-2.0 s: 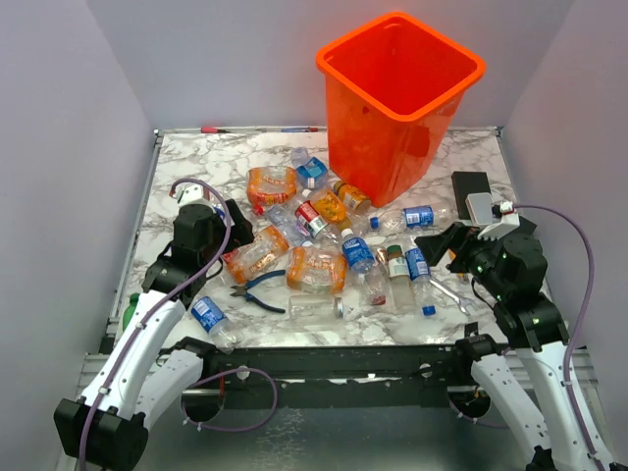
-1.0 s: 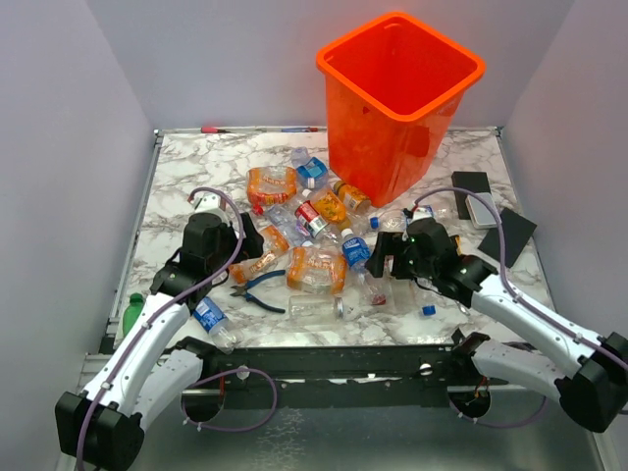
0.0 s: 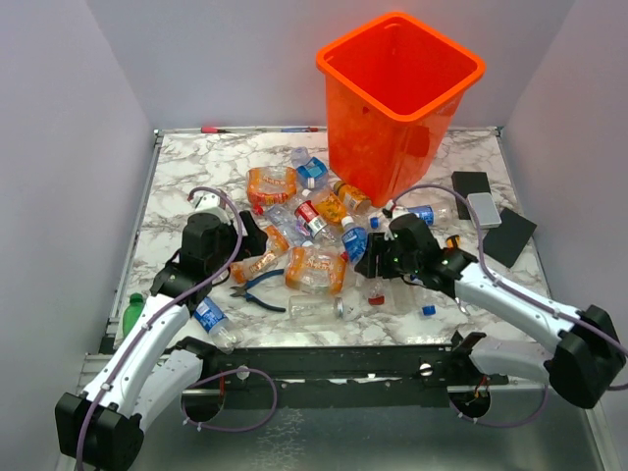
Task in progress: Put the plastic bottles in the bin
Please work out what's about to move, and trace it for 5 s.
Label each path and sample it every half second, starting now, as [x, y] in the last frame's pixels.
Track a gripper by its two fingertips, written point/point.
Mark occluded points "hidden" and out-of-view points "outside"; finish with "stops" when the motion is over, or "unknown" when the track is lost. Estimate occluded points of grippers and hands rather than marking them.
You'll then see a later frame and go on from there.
blue-label bottle with white cap: [358, 248] [366, 231] [358, 222] [357, 223] [335, 227] [326, 240] [325, 240] [325, 240] [342, 194] [422, 49] hidden
robot's left gripper: [234, 240]/[266, 234] [297, 214]/[315, 210] [345, 232]/[360, 241] [359, 236]/[367, 242] [334, 227]/[344, 237] [326, 240]/[338, 252] [325, 241]/[337, 254] [324, 244]/[336, 257] [283, 222]/[314, 237] [214, 237]/[248, 234] [220, 238]/[255, 236]
robot's right gripper: [358, 267]/[375, 265] [362, 254]/[370, 246] [355, 251]/[357, 242] [353, 259]/[356, 246] [372, 253]/[386, 230] [336, 213]/[358, 200] [318, 215]/[332, 207] [317, 210]/[325, 205] [347, 158]/[356, 153] [447, 11]/[463, 14] [423, 38]/[435, 41]

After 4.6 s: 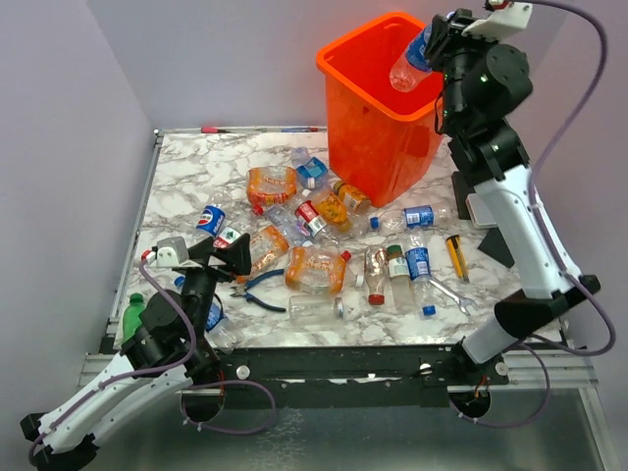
Pepsi bottle with blue cap: [419, 271] [419, 271] [419, 271] [419, 271] [419, 271] [417, 269] [414, 268] [413, 266] [413, 265] [415, 263] [411, 258]
clear bottle with green cap: [399, 278] [399, 278] [399, 278] [399, 278] [399, 278] [398, 278] [395, 278] [394, 277] [394, 276] [392, 276] [383, 275]
small clear bottle with red cap: [376, 275] [376, 275] [376, 275] [376, 275] [376, 275] [374, 275] [373, 275] [372, 275] [372, 275] [370, 275] [361, 274]
robot's left gripper: [213, 237]/[247, 234] [220, 238]/[255, 236] [228, 238]/[264, 238] [251, 242]/[287, 247] [259, 245]/[294, 252] [261, 245]/[295, 253] stops
robot's right gripper: [440, 16]/[454, 19] [414, 41]/[430, 45] [394, 73]/[421, 73] [390, 233]/[407, 230] [419, 255]/[439, 268] [414, 262]/[436, 276] [405, 266]/[424, 278] [402, 265]/[422, 279] [408, 264]/[429, 279] [408, 268]/[430, 280] [407, 267]/[413, 271]

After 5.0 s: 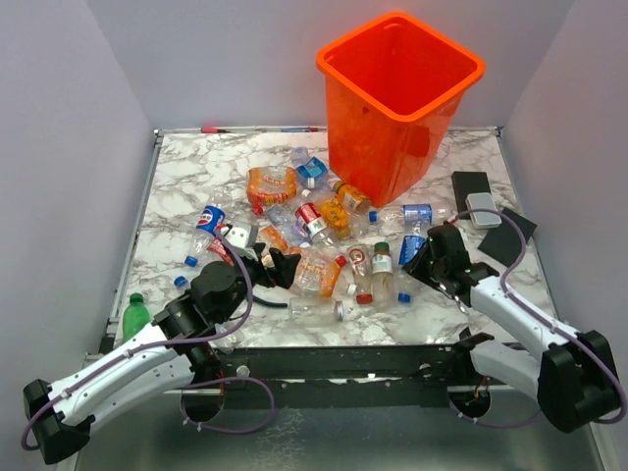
Pepsi bottle with blue cap: [411, 258] [388, 248] [369, 244] [353, 249] [342, 252] [342, 255] [344, 256] [346, 255] [338, 255] stops
robot's left gripper: [266, 244]/[299, 254] [274, 233]/[307, 248] [284, 206]/[308, 243] [324, 215]/[322, 248] [327, 214]/[318, 243] [332, 216]/[320, 239] [328, 222]/[321, 235] [322, 224]/[322, 241] [327, 258]/[338, 275] [340, 271]/[352, 283] [341, 276]/[352, 287]
robot's right gripper: [407, 267]/[413, 271] [391, 242]/[395, 242] [377, 263]/[379, 263] [354, 271]/[355, 271] [346, 267]/[348, 266] [348, 274]/[349, 273] [346, 269]/[354, 265] [391, 231]/[407, 209] [409, 233]/[430, 214] [381, 219]/[398, 204] [339, 230]/[355, 212]

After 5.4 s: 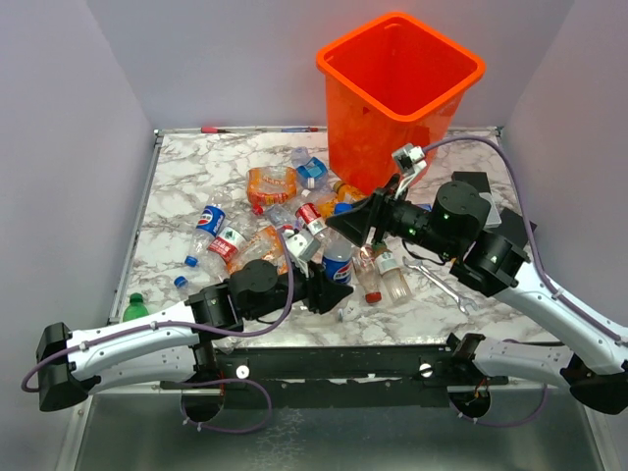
Pepsi bottle with blue cap: [338, 255] [347, 231] [396, 115] [432, 65] [421, 82] hidden hidden hidden hidden hidden hidden
clear bottle with green cap: [391, 272] [391, 272] [391, 272] [391, 272] [391, 272] [391, 272] [391, 272] [391, 272] [391, 272] [392, 265] [394, 258]
robot's left gripper: [341, 277]/[352, 288] [310, 259]/[336, 278] [242, 245]/[273, 254] [231, 246]/[262, 249] [233, 249]/[264, 249] [249, 249]/[284, 254] [250, 252]/[286, 257] [268, 261]/[304, 272] stops
robot's right gripper: [327, 218]/[341, 208] [341, 201]/[347, 197] [463, 61]/[478, 62] [468, 5]/[481, 10] [426, 36]/[463, 48] [408, 56]/[442, 56] [376, 257]/[396, 257] [391, 265]/[414, 274] [388, 279]/[411, 286] [385, 282]/[402, 286] [388, 272]/[404, 275]

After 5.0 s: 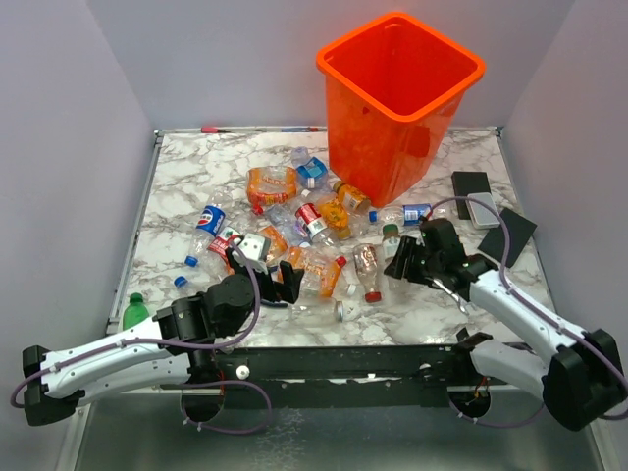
clear bottle with green cap: [394, 258] [382, 245] [371, 236] [366, 240] [368, 240] [353, 251] [352, 255] [353, 258] [377, 184] [408, 101] [430, 48]
robot's left gripper: [267, 259]/[302, 269] [260, 253]/[292, 260] [325, 235]/[354, 250] [359, 232]/[382, 248] [367, 234]/[379, 244] [349, 245]/[362, 258] [351, 252]/[364, 266] [352, 254]/[364, 268] [317, 234]/[347, 258] [239, 238]/[274, 246] [234, 243]/[270, 250]
robot's right gripper: [388, 271]/[404, 275] [381, 249]/[392, 247] [364, 259]/[366, 250] [363, 263]/[364, 253] [370, 272]/[377, 252] [387, 218]/[403, 198] [353, 222]/[369, 209] [347, 233]/[355, 227] [360, 185]/[372, 179] [413, 52]/[434, 53] [452, 6]/[470, 14]

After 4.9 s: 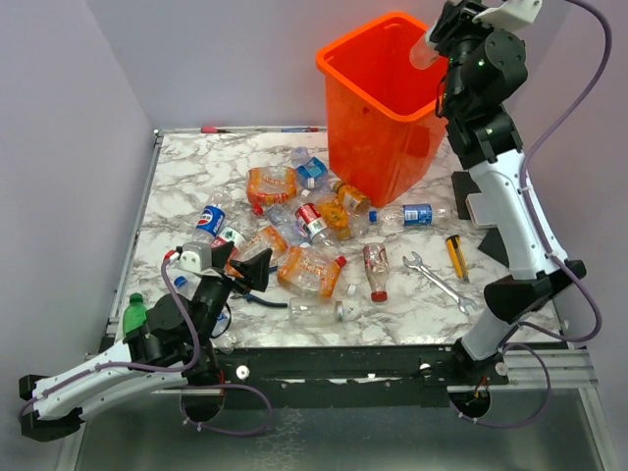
clear bottle with green cap: [435, 41] [410, 77] hidden hidden hidden hidden hidden hidden hidden hidden hidden
small clear bottle with red cap: [377, 272] [377, 272] [379, 272] [379, 272] [381, 272] [385, 272] [387, 269] [371, 242] [348, 257] [336, 265] [332, 268]
small orange juice bottle: [334, 215] [334, 215] [334, 215] [335, 217] [348, 238] [363, 264] [363, 260] [355, 264] stops
robot's left gripper: [234, 242]/[270, 249] [233, 244]/[268, 250] [238, 245]/[275, 252] [244, 246]/[281, 254] [257, 248]/[294, 259] [262, 250]/[298, 264] [265, 251]/[300, 265] [265, 240]/[301, 258] [302, 218]/[318, 257] [327, 230]/[319, 263] [327, 242]/[320, 259]
robot's right gripper: [446, 4]/[464, 11] [413, 37]/[432, 43] [366, 51]/[412, 53] [356, 205]/[395, 199] [369, 279]/[399, 279] [369, 291]/[395, 293] [374, 290]/[388, 292] [367, 273]/[377, 271] [360, 299]/[366, 294] [345, 295]/[351, 290] [344, 295]/[350, 289]

